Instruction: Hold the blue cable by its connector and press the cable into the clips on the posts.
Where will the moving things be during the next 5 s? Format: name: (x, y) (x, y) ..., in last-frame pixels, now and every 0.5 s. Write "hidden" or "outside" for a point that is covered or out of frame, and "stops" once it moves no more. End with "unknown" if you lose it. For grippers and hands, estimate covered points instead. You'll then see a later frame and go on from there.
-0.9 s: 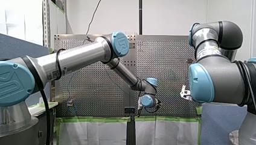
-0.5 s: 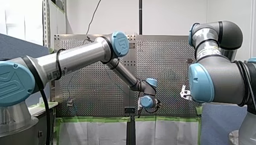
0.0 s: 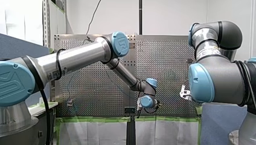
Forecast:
robot's left gripper: (157, 104) (157, 105) (155, 97) (149, 88) (147, 85) (143, 80) (139, 77) (135, 71) (129, 63) (124, 67) (118, 80)
robot's right gripper: (188, 96) (188, 96) (188, 96) (188, 96) (187, 96) (187, 96) (186, 96) (185, 96) (183, 96) (181, 96) (176, 87)

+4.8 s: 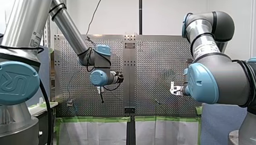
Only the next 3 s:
robot's left gripper: (121, 77) (117, 82) stops
robot's right gripper: (178, 92) (176, 83) stops

